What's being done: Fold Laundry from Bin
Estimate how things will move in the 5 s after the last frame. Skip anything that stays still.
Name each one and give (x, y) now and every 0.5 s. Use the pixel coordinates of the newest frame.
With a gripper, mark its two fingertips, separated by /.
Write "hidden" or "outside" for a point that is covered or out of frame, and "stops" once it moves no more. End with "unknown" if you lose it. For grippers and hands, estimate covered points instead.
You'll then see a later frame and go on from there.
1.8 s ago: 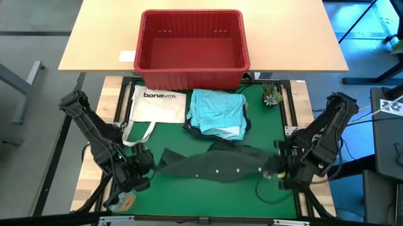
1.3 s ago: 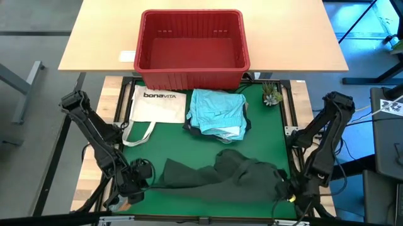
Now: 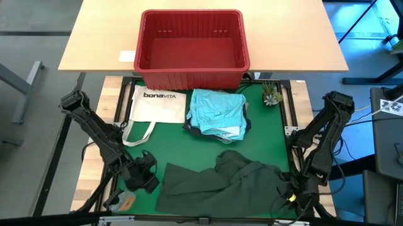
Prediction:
dark green button-up shirt: (227, 188) (227, 188) (227, 188) (227, 188) (228, 187) (228, 182) (229, 178) (229, 173) (225, 169) stops
left gripper: (156, 166)/(152, 180) (162, 165)/(158, 177) (169, 165)/(164, 174) (174, 164)/(169, 171) (175, 165)/(169, 172) (175, 170)/(171, 174) (175, 174)/(173, 177) (177, 169)/(175, 171) (180, 150)/(178, 152) (183, 139)/(181, 141) (185, 137)/(183, 139)
right gripper: (280, 177)/(277, 190) (262, 169)/(262, 180) (245, 160)/(247, 169) (231, 153)/(235, 160) (230, 151)/(233, 155) (236, 145)/(238, 148) (241, 138)/(243, 141) (245, 133)/(246, 135) (247, 131)/(249, 133) stops

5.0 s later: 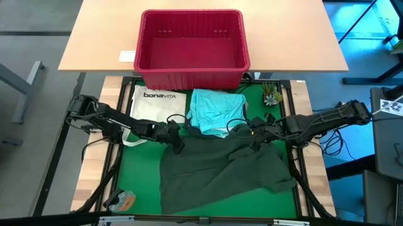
dark green button-up shirt: (224, 168) (224, 168) (224, 168) (223, 165) (224, 163) (227, 168) (226, 176) stops
left gripper: (185, 137)/(183, 139) (188, 132)/(184, 141) (190, 132)/(185, 141) (182, 137)/(180, 139) (174, 139)/(172, 141) (170, 152)/(169, 155) (167, 166)/(166, 169) (170, 181)/(168, 184) (170, 187)/(169, 190) (173, 181)/(171, 191) (177, 178)/(175, 188)
right gripper: (248, 131)/(249, 133) (248, 131)/(249, 133) (248, 131)/(249, 133) (249, 128)/(250, 131) (250, 127)/(251, 129) (252, 133)/(253, 136) (256, 153)/(257, 155) (257, 167)/(258, 169) (257, 171)/(258, 175) (260, 167)/(259, 178) (262, 167)/(260, 177)

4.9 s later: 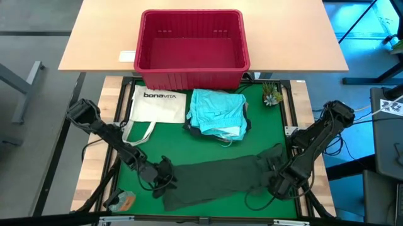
dark green button-up shirt: (224, 177) (223, 177) (222, 175) (222, 173) (221, 170) (221, 168) stops
left gripper: (177, 179)/(174, 188) (180, 175)/(178, 185) (179, 174)/(176, 183) (177, 173)/(173, 182) stops
right gripper: (262, 168)/(261, 178) (260, 166)/(259, 173) (257, 163)/(257, 168) (255, 160)/(255, 164) (252, 156)/(253, 159) (248, 152)/(250, 155) (245, 147)/(246, 151) (235, 155)/(235, 161) (221, 172)/(219, 181) (213, 182)/(210, 192) (208, 187)/(206, 197)

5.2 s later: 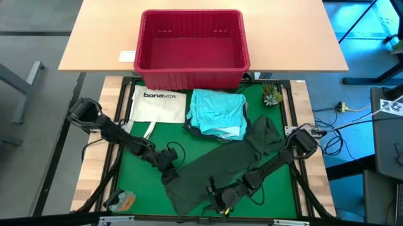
dark green button-up shirt: (221, 164) (221, 164) (221, 164) (221, 164) (225, 162) (229, 159) (235, 155) (244, 150) (252, 147) (256, 144) (258, 143)
left gripper: (178, 171)/(171, 179) (178, 172)/(172, 178) (178, 173)/(173, 178) (177, 174)/(174, 177) (181, 169)/(179, 171) (187, 161)/(185, 163) (195, 153)/(193, 155) (209, 144)/(207, 147) (226, 140)/(224, 142) (237, 138)/(235, 140) (240, 136)/(238, 138)
right gripper: (207, 190)/(204, 199) (204, 190)/(203, 198) (202, 191)/(201, 197) (202, 193)/(202, 197) (207, 190)/(207, 193) (213, 185)/(213, 188) (222, 177)/(221, 179) (236, 167)/(235, 169) (250, 162)/(249, 164) (257, 159)/(257, 162) (259, 159)/(258, 161)

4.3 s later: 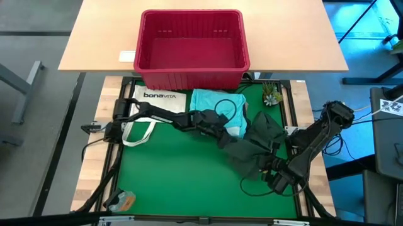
left gripper: (236, 139)/(234, 141) (239, 136)/(237, 139) (240, 136)/(237, 140) (240, 136)/(236, 143) (240, 136)/(236, 143) (240, 136)/(236, 143) (240, 134)/(236, 142) (241, 131)/(237, 140) (238, 134)/(233, 143) (235, 137)/(229, 146) (236, 143)/(231, 151)
right gripper: (257, 159)/(256, 162) (258, 159)/(258, 162) (261, 158)/(260, 163) (263, 160)/(259, 168) (256, 169)/(253, 176) (252, 171)/(249, 177) stops

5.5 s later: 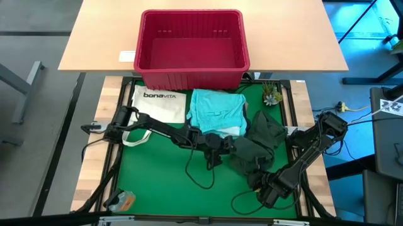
left gripper: (236, 148)/(234, 150) (235, 148)/(234, 151) (239, 139)/(238, 142) (248, 134)/(247, 136) (259, 129)/(258, 131) (258, 122)/(256, 127) (257, 116)/(255, 124) (256, 114)/(254, 124) (255, 130)/(253, 140) (254, 146)/(251, 156) (252, 158)/(249, 168)
right gripper: (251, 172)/(250, 175) (253, 171)/(252, 173) (261, 158)/(260, 160) (268, 149)/(266, 151) (272, 144)/(271, 147) (274, 144)/(272, 148) (277, 144)/(273, 149) (279, 144)/(274, 150) (276, 145)/(273, 151) (274, 146)/(272, 152) (273, 147)/(271, 153)

